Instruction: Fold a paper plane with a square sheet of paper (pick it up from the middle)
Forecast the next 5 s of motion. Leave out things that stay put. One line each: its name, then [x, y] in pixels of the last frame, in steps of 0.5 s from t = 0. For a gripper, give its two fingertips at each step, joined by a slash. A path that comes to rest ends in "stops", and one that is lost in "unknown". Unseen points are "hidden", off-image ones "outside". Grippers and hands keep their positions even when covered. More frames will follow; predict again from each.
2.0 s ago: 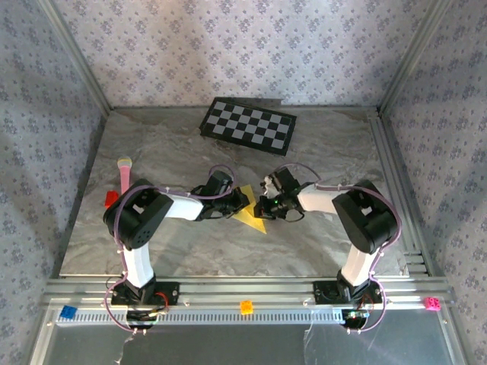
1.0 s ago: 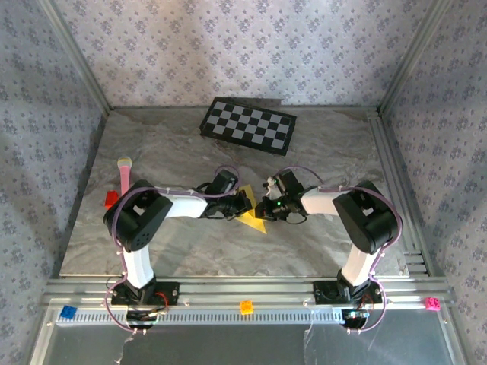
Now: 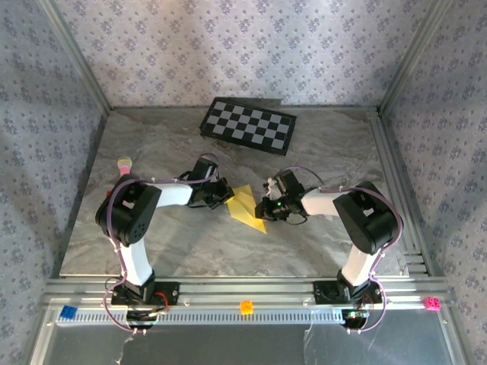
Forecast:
robot's left gripper: [232, 197]/[233, 196] [227, 191]/[228, 190] [236, 192]/[236, 192] [231, 189]/[231, 189] [230, 183]/[231, 183] [240, 196]/[241, 196] stops
robot's right gripper: [256, 217]/[256, 217] [256, 217]/[256, 217] [256, 217]/[256, 217] [256, 217]/[256, 217] [256, 217]/[256, 217] [256, 217]/[256, 217] [248, 211]/[249, 211] [250, 215]/[250, 215] [261, 225]/[261, 225] [269, 232]/[270, 232] [258, 217]/[258, 217]

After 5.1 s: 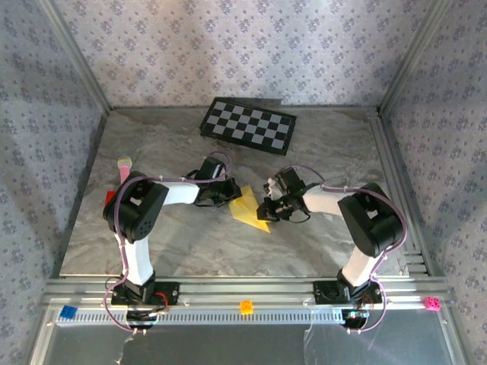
robot's left gripper: [240, 196]/[240, 196] [240, 195]/[243, 194] [252, 209]/[253, 209] [242, 202]/[244, 200] [228, 191]/[230, 190] [235, 189]/[237, 188] [244, 203]/[246, 202] stops
robot's right gripper: [257, 218]/[257, 218] [259, 222]/[259, 222] [259, 222]/[259, 222] [259, 221]/[259, 221] [259, 222]/[259, 222] [259, 221]/[259, 221] [259, 221]/[259, 221] [267, 214]/[272, 215] [271, 221]/[280, 224] [271, 226]/[279, 230] [272, 226]/[278, 230]

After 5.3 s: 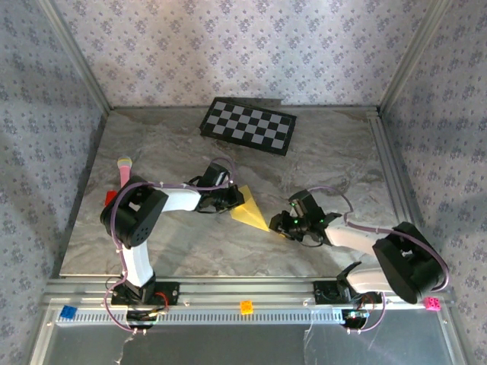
robot's right gripper: [270, 227]/[275, 230] [265, 225]/[271, 228] [263, 226]/[270, 229] [263, 221]/[269, 226] [265, 226]/[272, 230] [261, 225]/[266, 228] [259, 220]/[264, 224] stops

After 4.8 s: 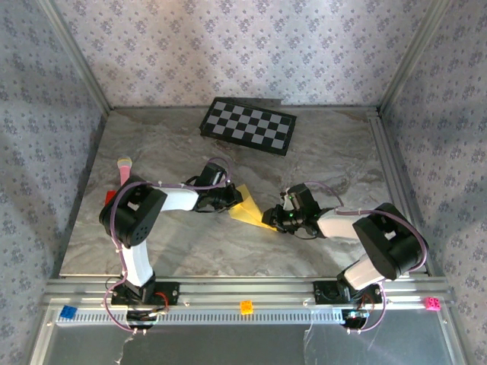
yellow folded paper: [245, 207] [244, 207] [261, 190] [285, 180] [277, 192] [256, 201] [257, 203] [257, 205] [257, 207] stops
robot's left gripper: [240, 202]/[242, 201] [238, 201]/[243, 199] [230, 190]/[238, 186] [208, 190]/[217, 185] [192, 194]/[202, 188] [191, 194]/[201, 188] [202, 198]/[209, 194] [222, 194]/[227, 191] [244, 197]/[247, 196] [248, 202]/[249, 201] [249, 204]/[250, 203]
robot's right gripper: [261, 221]/[265, 223] [265, 219]/[266, 220] [277, 208]/[277, 208] [301, 197]/[301, 197] [281, 213]/[281, 213] [254, 234]/[261, 226] [264, 216]/[265, 216] [261, 221]/[262, 222] [255, 220]/[256, 220] [258, 214]/[263, 216] [276, 204]/[282, 209]

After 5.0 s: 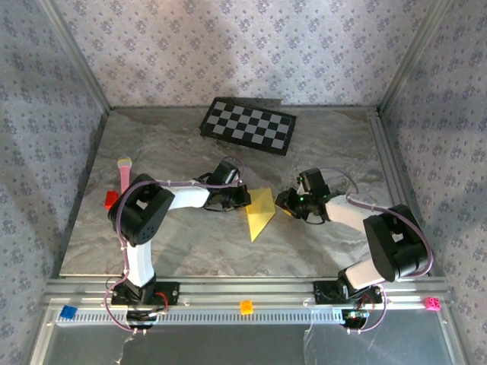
robot's left gripper: [249, 204]/[250, 203] [250, 205]/[251, 205] [250, 206]/[251, 205] [250, 206]/[251, 205] [250, 206]/[251, 205] [250, 206]/[251, 205] [250, 206]/[251, 205] [249, 206]/[251, 205] [243, 203]/[249, 202] [252, 212]/[260, 216] [254, 215]/[262, 221]
robot's right gripper: [276, 204]/[282, 208] [272, 209]/[278, 213] [271, 209]/[276, 213] [268, 206]/[274, 211] [270, 208]/[275, 213] [267, 205]/[272, 209] [267, 204]/[271, 208] [267, 206]/[269, 208] [269, 204]/[269, 204] [271, 201]/[271, 201] [271, 199]/[271, 199]

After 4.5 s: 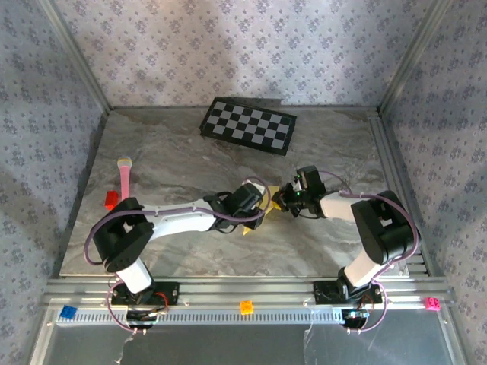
robot's right gripper: [271, 201]/[271, 201] [271, 199]/[271, 199] [270, 199]/[271, 199] [271, 199]/[271, 199] [272, 198]/[275, 203] [287, 201]/[294, 208] [286, 203]/[294, 211] [282, 207]/[290, 214] [280, 207]/[288, 214] [276, 205]/[284, 212] [265, 191]/[274, 199]

